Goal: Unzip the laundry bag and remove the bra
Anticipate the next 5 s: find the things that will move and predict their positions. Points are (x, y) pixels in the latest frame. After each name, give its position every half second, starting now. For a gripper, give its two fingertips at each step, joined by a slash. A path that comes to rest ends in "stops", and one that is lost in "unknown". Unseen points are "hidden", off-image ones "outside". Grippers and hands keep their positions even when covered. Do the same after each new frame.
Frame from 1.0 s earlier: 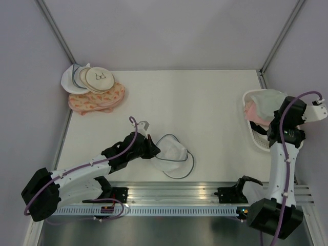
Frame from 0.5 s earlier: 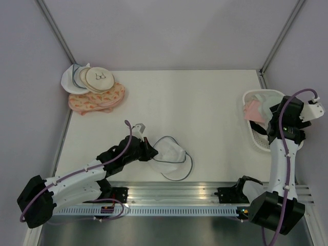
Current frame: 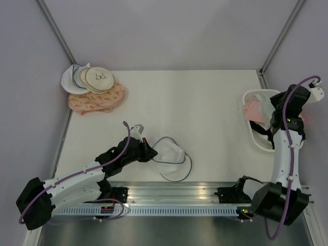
white mesh laundry bag with blue trim: (171, 159) (170, 159) (167, 159) (157, 152) (163, 138) (160, 146) (162, 152) (164, 153) (171, 149) (177, 144) (169, 148)
black garment: (278, 133) (283, 137) (286, 139) stops
robot's left gripper: (157, 152)/(157, 152) (156, 153)/(156, 153) (156, 150)/(156, 150) (155, 131)/(155, 131) (162, 119)/(162, 119) (146, 137)/(146, 137) (144, 148)/(144, 148) (143, 150)/(143, 150) (145, 151)/(148, 149) (142, 149)/(152, 144) (139, 155)/(150, 150)
robot's right gripper: (279, 96)/(279, 96) (266, 124)/(266, 124) (255, 90)/(260, 94) (201, 122)/(209, 122) (204, 129)/(213, 130) (201, 134)/(210, 135) (190, 146)/(196, 146) (193, 145)/(197, 144) (201, 141)/(201, 141) (206, 124)/(206, 124) (164, 137)/(164, 137)

